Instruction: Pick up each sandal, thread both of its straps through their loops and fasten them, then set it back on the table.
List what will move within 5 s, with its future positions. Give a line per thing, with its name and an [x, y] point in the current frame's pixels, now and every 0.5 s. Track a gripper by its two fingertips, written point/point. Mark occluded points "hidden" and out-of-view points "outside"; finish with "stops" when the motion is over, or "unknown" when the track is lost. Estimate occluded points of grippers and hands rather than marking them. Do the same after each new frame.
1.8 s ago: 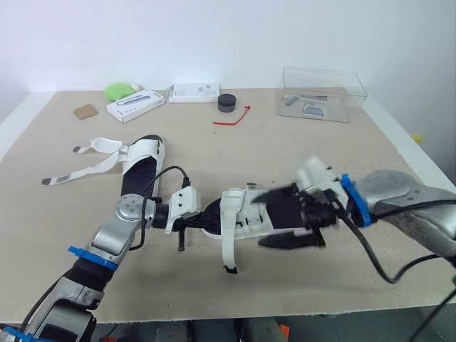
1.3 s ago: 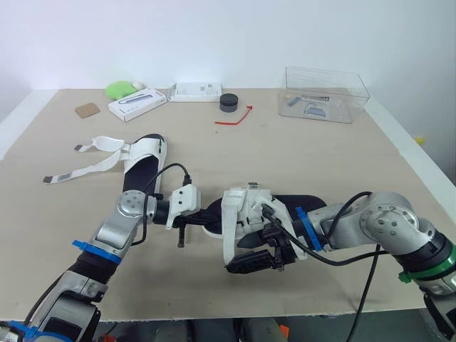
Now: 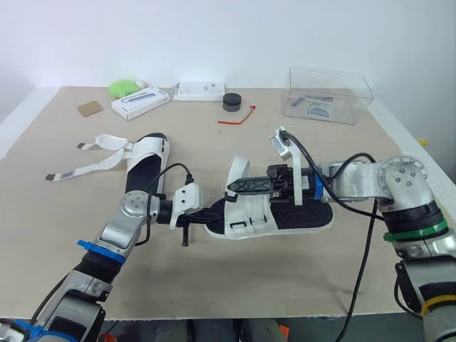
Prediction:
right gripper: [229, 189]/[227, 186] [232, 201]/[230, 198] [235, 211]/[233, 209] [236, 214]/[234, 212] [236, 217]/[234, 217] [235, 218]/[233, 221] [232, 205]/[229, 207] [235, 211]/[232, 214] [247, 206]/[239, 215] [252, 223]/[241, 237] [243, 232]/[236, 239]

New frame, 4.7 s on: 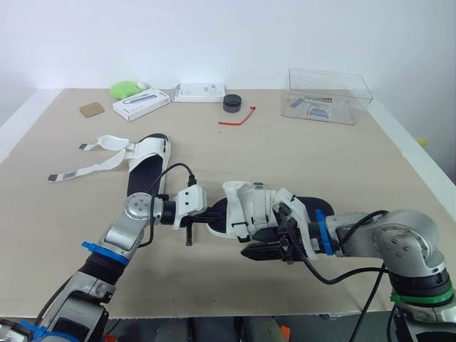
white and black sandal: [269, 215] [266, 204] [266, 207] [266, 207] [266, 207] [266, 207] [266, 207] [266, 207] [265, 204] [263, 202] [260, 198]
right gripper: [252, 237]/[240, 252] [237, 229]/[234, 230] [249, 261]/[246, 264] [247, 254]/[245, 265] [248, 206]/[251, 246] [239, 227]/[253, 253] [232, 243]/[252, 256] [232, 241]/[237, 244] [233, 194]/[232, 196] [234, 185]/[231, 187] [232, 154]/[227, 161]

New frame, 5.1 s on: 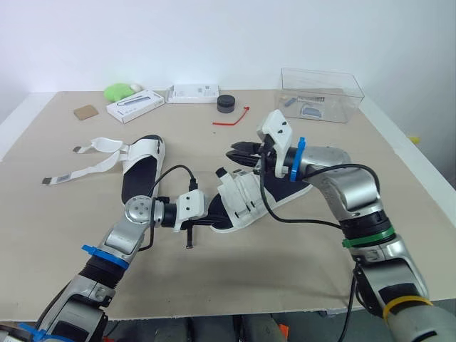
white and black sandal: [260, 197] [260, 197] [260, 197] [260, 199] [258, 209] [256, 218] [278, 207] [314, 181] [324, 175] stops
left gripper: [226, 219]/[226, 222] [226, 219]/[226, 222] [226, 219]/[226, 222] [223, 218]/[223, 222] [217, 212]/[217, 215] [211, 206]/[211, 209] [215, 198]/[215, 201] [225, 190]/[226, 193] [229, 192]/[229, 195] [205, 175]/[207, 177] [141, 164]/[169, 167]
right gripper: [231, 146]/[226, 154] [221, 169]/[218, 173] [235, 166]/[232, 175] [274, 140]/[265, 166] [263, 164]/[257, 183] [252, 188]/[250, 199] [271, 184]/[269, 190] [310, 161]/[306, 165] [326, 156]/[316, 161] [284, 139]/[267, 165] [220, 155]/[215, 185]

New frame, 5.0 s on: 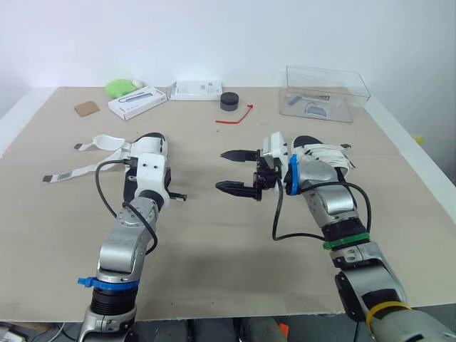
white and black sandal: [141, 169] [141, 169] [141, 169] [141, 170] [156, 185] [181, 210] [185, 222] stops
left gripper: [141, 164]/[169, 167] [130, 164]/[170, 164] [127, 162]/[174, 162] [138, 157]/[171, 160] [168, 175]/[177, 181] [197, 214]/[200, 226] [195, 232]/[199, 244] [200, 225]/[204, 238] [189, 225]/[194, 250] [178, 226]/[185, 262] [173, 208]/[183, 241]
right gripper: [220, 155]/[215, 185] [217, 157]/[212, 188] [215, 157]/[210, 188] [217, 156]/[210, 187] [219, 156]/[212, 187] [224, 157]/[217, 188] [227, 160]/[221, 191] [227, 160]/[221, 191] [231, 175]/[228, 198] [236, 189]/[235, 205] [234, 206]/[235, 214]

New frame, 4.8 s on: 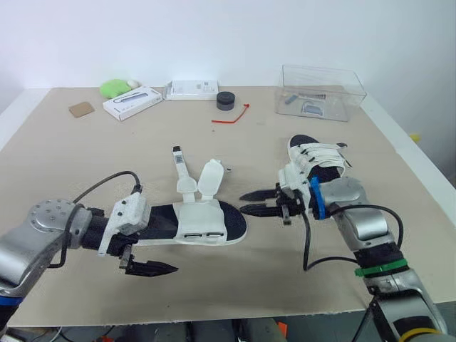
left gripper: [171, 226]/[179, 269] [175, 181]/[190, 197] [178, 187]/[191, 188] [180, 177]/[198, 165] [181, 168]/[200, 152] [188, 160]/[199, 152] [193, 148]/[195, 147] [203, 180]/[207, 177] [195, 195]/[198, 192] [185, 207]/[179, 227] [158, 231]/[160, 257]
right gripper: [239, 198]/[239, 209] [228, 218]/[229, 223] [225, 219]/[226, 224] [224, 219]/[226, 223] [224, 219]/[226, 223] [224, 219]/[226, 223] [225, 219]/[227, 224] [225, 221]/[227, 225] [225, 220]/[226, 224] stops

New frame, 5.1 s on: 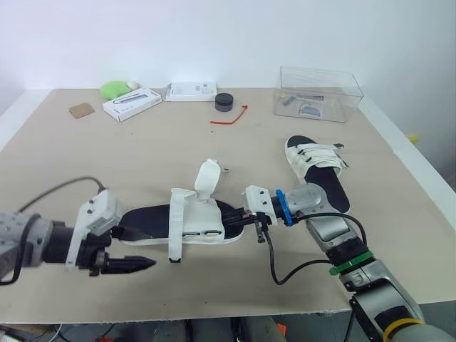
left gripper: [152, 236]/[157, 262] [167, 245]/[180, 264] [185, 256]/[188, 259] [188, 228]/[191, 228] [192, 216]/[194, 214] [195, 223]/[198, 221] [197, 223]/[200, 221] [199, 223]/[203, 221] [198, 223]/[201, 222] [199, 227]/[202, 225] [202, 234]/[205, 232]

